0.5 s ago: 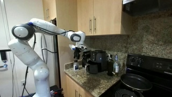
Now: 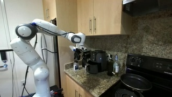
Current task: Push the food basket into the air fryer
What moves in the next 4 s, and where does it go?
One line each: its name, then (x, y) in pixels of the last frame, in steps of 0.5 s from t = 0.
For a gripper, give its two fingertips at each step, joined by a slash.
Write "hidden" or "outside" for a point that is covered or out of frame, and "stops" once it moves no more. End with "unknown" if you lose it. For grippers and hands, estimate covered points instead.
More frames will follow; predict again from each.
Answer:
black air fryer basket: (93, 67) (93, 67) (93, 67) (94, 67) (95, 66) (97, 65) stops
robot gripper: (76, 61)/(78, 61) (81, 64)/(82, 64) (85, 67)/(86, 67) (88, 65)/(89, 65) (90, 64)/(91, 64) (92, 63)/(93, 63) (92, 63)/(93, 63) (90, 62)/(91, 62) (86, 62)/(87, 62)

